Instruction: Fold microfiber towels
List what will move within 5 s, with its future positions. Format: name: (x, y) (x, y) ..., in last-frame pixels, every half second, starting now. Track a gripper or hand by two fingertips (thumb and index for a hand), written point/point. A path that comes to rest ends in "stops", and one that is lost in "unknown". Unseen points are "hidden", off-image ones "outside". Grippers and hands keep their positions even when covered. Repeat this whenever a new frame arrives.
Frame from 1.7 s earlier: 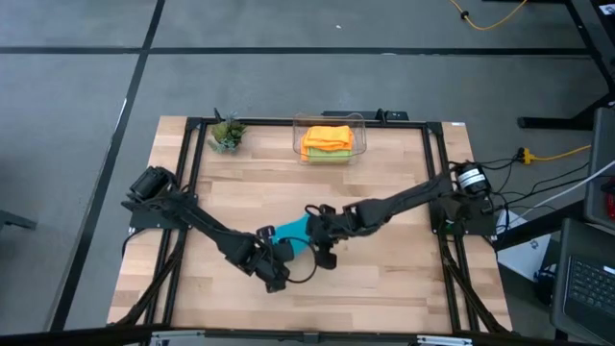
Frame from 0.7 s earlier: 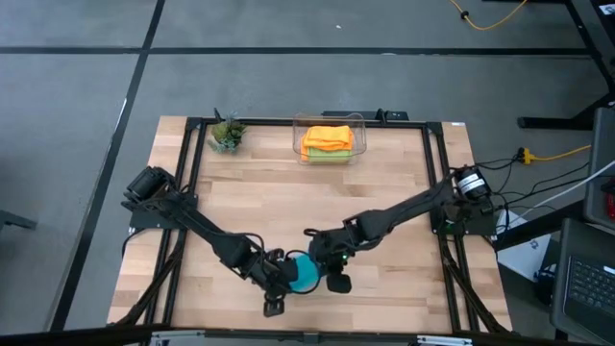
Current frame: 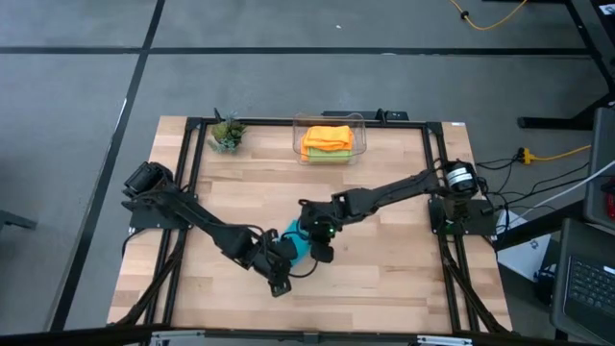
blue microfiber towel: (295, 244) (307, 262) (315, 273) (317, 275) (319, 277) (322, 278) (324, 274) (337, 281) (338, 292) (339, 304) (341, 312)
robot's left gripper: (290, 267)/(290, 267) (297, 271)/(297, 271) (310, 294)/(310, 294) (306, 289)/(306, 289) (314, 305)/(314, 305) (313, 300)/(313, 300) (312, 289)/(312, 289) (322, 306)/(322, 306) (318, 314)/(318, 314) (319, 319)/(319, 319) (322, 325)/(322, 325)
robot's right gripper: (311, 243)/(311, 243) (323, 251)/(323, 251) (343, 281)/(343, 280) (337, 271)/(337, 271) (352, 289)/(352, 289) (348, 283)/(348, 283) (345, 273)/(345, 272) (363, 288)/(362, 288) (356, 292)/(356, 291) (358, 297)/(358, 297) (362, 303)/(362, 303)

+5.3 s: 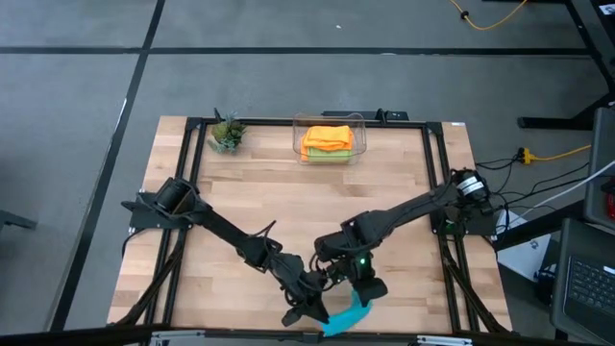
blue microfiber towel: (344, 314) (356, 302) (351, 282) (346, 277) stops
robot's left gripper: (323, 328)/(323, 328) (318, 332)/(318, 332) (313, 315)/(313, 315) (302, 320)/(302, 320) (290, 293)/(290, 293) (298, 279)/(298, 279) (303, 268)/(303, 268) stops
robot's right gripper: (368, 307)/(368, 307) (365, 300)/(365, 300) (345, 265)/(345, 265) (337, 259)/(337, 255) (320, 244)/(321, 238) (373, 254)/(371, 247) (365, 269)/(360, 262) (345, 253)/(343, 244) (340, 258)/(334, 240) (338, 265)/(332, 249) (336, 260)/(334, 255)

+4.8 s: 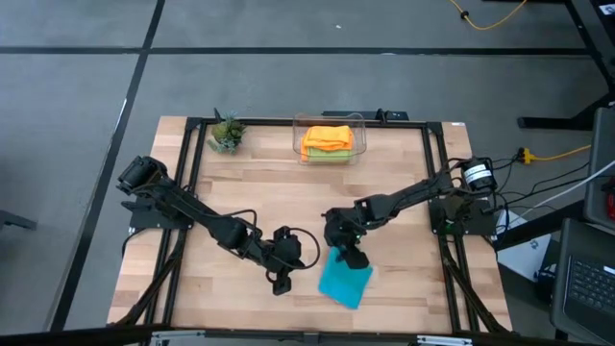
blue microfiber towel: (346, 277) (344, 275) (336, 265) (326, 252) (317, 242) (309, 243) (301, 245) (295, 241) (289, 238) (288, 245) (292, 260)
robot's left gripper: (304, 266)/(304, 266) (304, 266)/(304, 266) (309, 252)/(309, 253) (310, 240)/(312, 250) (301, 243)/(304, 254) (299, 245)/(301, 253) (295, 252)/(295, 252) (279, 243)/(279, 243) (268, 229)/(268, 229) (271, 266)/(271, 266) (274, 278)/(274, 278)
robot's right gripper: (337, 263)/(333, 252) (335, 257)/(335, 257) (322, 246)/(322, 245) (319, 247)/(319, 247) (314, 240)/(314, 240) (314, 241)/(313, 240) (315, 243)/(315, 243) (303, 235)/(303, 234) (291, 225)/(291, 224) (297, 261)/(297, 261) (303, 284)/(303, 284)

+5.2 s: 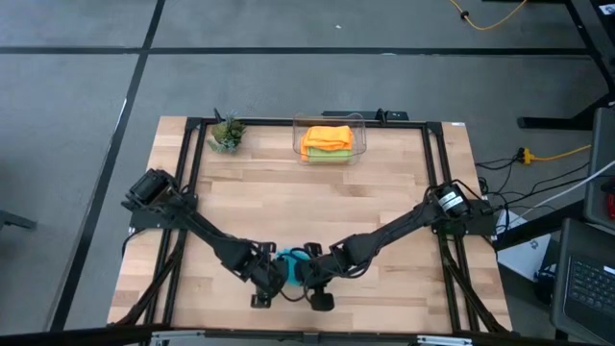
blue microfiber towel: (293, 266) (296, 268) (299, 271) (301, 268) (303, 265) (304, 263) (304, 258) stops
robot's left gripper: (273, 280)/(273, 280) (272, 285)/(272, 285) (276, 272)/(276, 272) (282, 260)/(282, 261) (283, 253)/(281, 262) (284, 251)/(283, 260) (285, 251)/(284, 260) (286, 249)/(285, 258) (285, 231)/(285, 240) (259, 222)/(259, 232) (239, 193)/(241, 204)
robot's right gripper: (303, 287)/(303, 286) (307, 297)/(307, 297) (310, 287)/(310, 286) (313, 281)/(313, 279) (311, 270)/(312, 266) (311, 270)/(311, 265) (312, 263)/(313, 255) (310, 236)/(313, 229) (315, 225)/(318, 214) (310, 260)/(309, 246) (298, 269)/(294, 253)

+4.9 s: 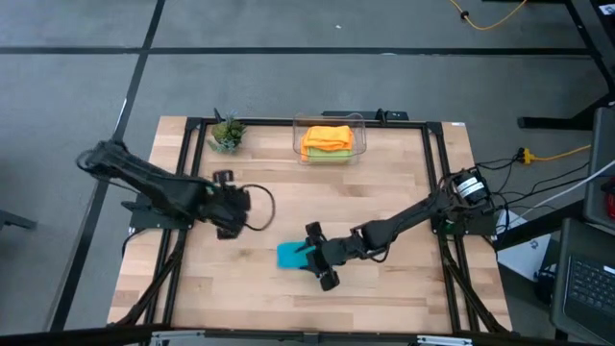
blue microfiber towel: (305, 255) (305, 255) (305, 255) (303, 251) (300, 244) (297, 238) (301, 226) (312, 195) (321, 167) (326, 146) (328, 134)
robot's left gripper: (240, 200)/(241, 211) (253, 191)/(254, 201) (249, 184)/(250, 194) (248, 176)/(250, 185) stops
robot's right gripper: (300, 267)/(296, 252) (297, 268)/(294, 253) (298, 266)/(296, 251) (305, 267)/(303, 254) (304, 260)/(302, 246) (303, 248)/(302, 235) (302, 236)/(302, 235) (315, 208)/(315, 207) (320, 144)/(321, 143) (326, 129)/(326, 128) (325, 143)/(326, 136)

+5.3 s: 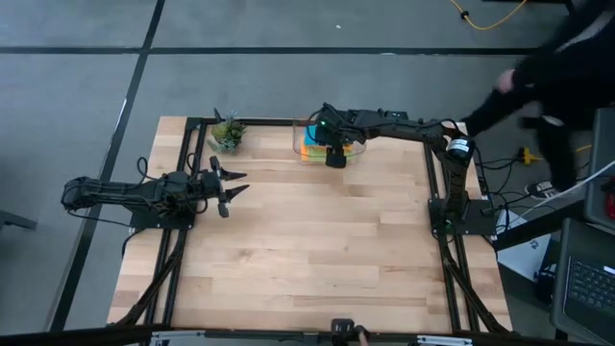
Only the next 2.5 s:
human hand: (499, 85)/(503, 91) outside (265, 24)/(268, 30) (199, 14)/(204, 18) outside outside
robot's right gripper: (329, 150)/(330, 138) (313, 135)/(320, 122) (287, 120)/(295, 107) (301, 116)/(308, 101) (363, 151)/(362, 134) (380, 180)/(379, 166)

